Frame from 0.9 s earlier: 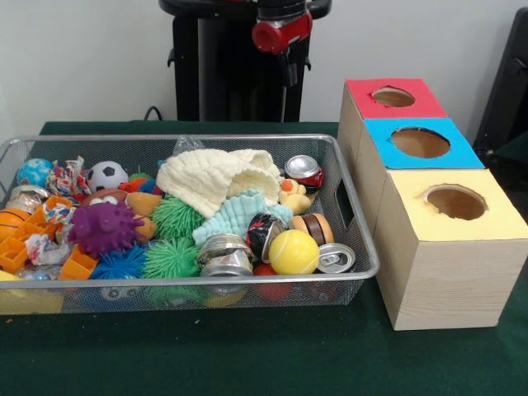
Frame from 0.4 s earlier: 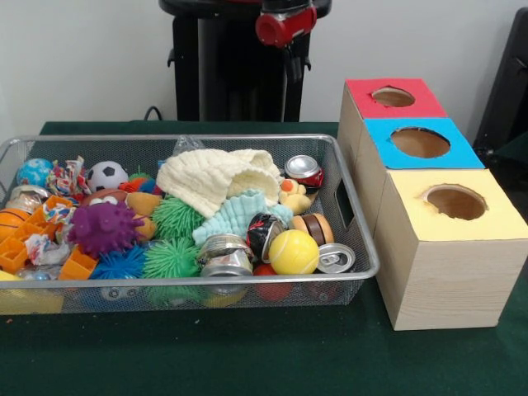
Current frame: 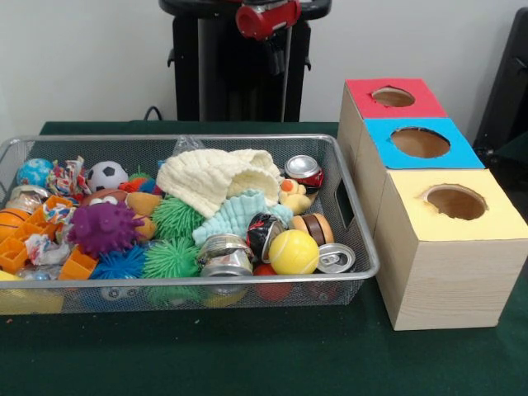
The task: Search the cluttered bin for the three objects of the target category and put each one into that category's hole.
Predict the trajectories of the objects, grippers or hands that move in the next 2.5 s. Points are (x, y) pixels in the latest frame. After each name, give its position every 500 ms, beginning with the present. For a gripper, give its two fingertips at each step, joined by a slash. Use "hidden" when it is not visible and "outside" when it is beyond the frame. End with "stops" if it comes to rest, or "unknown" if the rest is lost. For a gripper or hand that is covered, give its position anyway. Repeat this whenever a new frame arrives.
gripper: (279, 72)/(279, 72) (268, 68)/(268, 68) (264, 64)/(264, 64) (243, 69)/(243, 69) (231, 81)/(231, 81) (226, 88)/(226, 88)

